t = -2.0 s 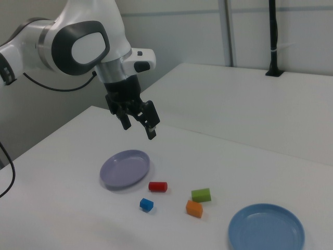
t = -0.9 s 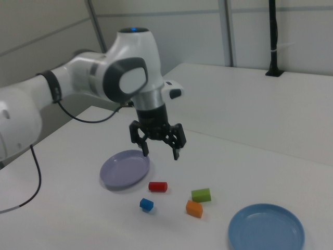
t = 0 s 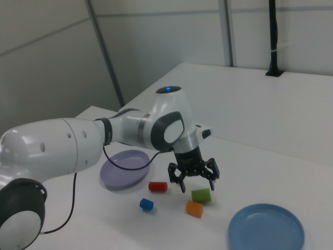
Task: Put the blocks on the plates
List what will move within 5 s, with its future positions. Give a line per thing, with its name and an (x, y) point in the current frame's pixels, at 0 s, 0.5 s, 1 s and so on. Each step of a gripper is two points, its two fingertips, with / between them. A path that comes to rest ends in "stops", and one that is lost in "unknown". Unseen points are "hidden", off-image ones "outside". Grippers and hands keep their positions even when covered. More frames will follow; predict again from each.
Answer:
green block: (201, 195) (201, 195) (202, 195) (221, 194) (246, 194) (261, 209) (276, 224) (273, 222) (269, 220) stops
gripper: (212, 189)/(185, 191) (215, 198)/(189, 200) (212, 199)/(194, 201) (219, 190)/(201, 186) (255, 205)/(237, 195) (286, 226)/(267, 213) (285, 233)/(259, 217) (248, 215)/(223, 201) (211, 211)/(188, 202) (208, 212)/(189, 205) (206, 213)/(184, 205)

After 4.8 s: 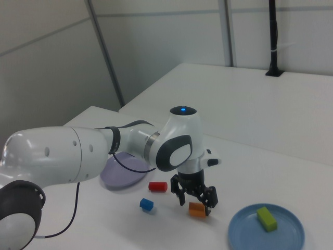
orange block: (197, 210) (196, 208) (213, 213) (242, 222) (245, 224) (248, 225) stops
red cylinder: (158, 186) (158, 186) (158, 186) (158, 186) (158, 186) (158, 186) (158, 185) (159, 182) (160, 179) stops
gripper: (207, 214)/(185, 205) (202, 214)/(187, 209) (212, 204)/(198, 199) (250, 230)/(233, 222) (257, 232)/(241, 225) (256, 218)/(228, 208) (187, 179)/(162, 176) (173, 185)/(150, 184) (174, 184)/(151, 184) (172, 185)/(151, 184) (167, 178)/(151, 169)

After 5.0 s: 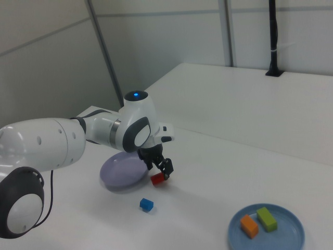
red cylinder: (159, 178) (158, 175) (158, 172) (153, 171) (143, 171) (134, 172) (130, 172) (132, 173) (134, 174) stops
blue cube: (147, 205) (147, 205) (147, 205) (147, 205) (147, 205) (147, 205) (147, 205) (147, 205) (147, 205) (141, 195) (132, 179)
gripper: (167, 178)/(151, 169) (165, 182)/(155, 175) (168, 185)/(162, 181) (146, 164)/(139, 161) (129, 169)/(123, 167) (133, 169)/(120, 165) (147, 171)/(130, 166) (157, 197)/(139, 191) (157, 206)/(139, 200) (153, 208)/(144, 205) (144, 176)/(136, 174)

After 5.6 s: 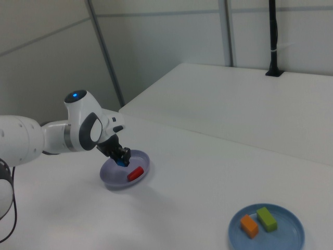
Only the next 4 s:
blue cube: (122, 161) (124, 166) (126, 170) stops
gripper: (127, 164)/(119, 162) (131, 169)/(119, 166) (138, 164)/(120, 159) (144, 156)/(127, 149) (141, 154)/(123, 145) (147, 149)/(128, 138) (157, 150)/(137, 139) (158, 145)/(137, 135) (157, 144)/(136, 134)

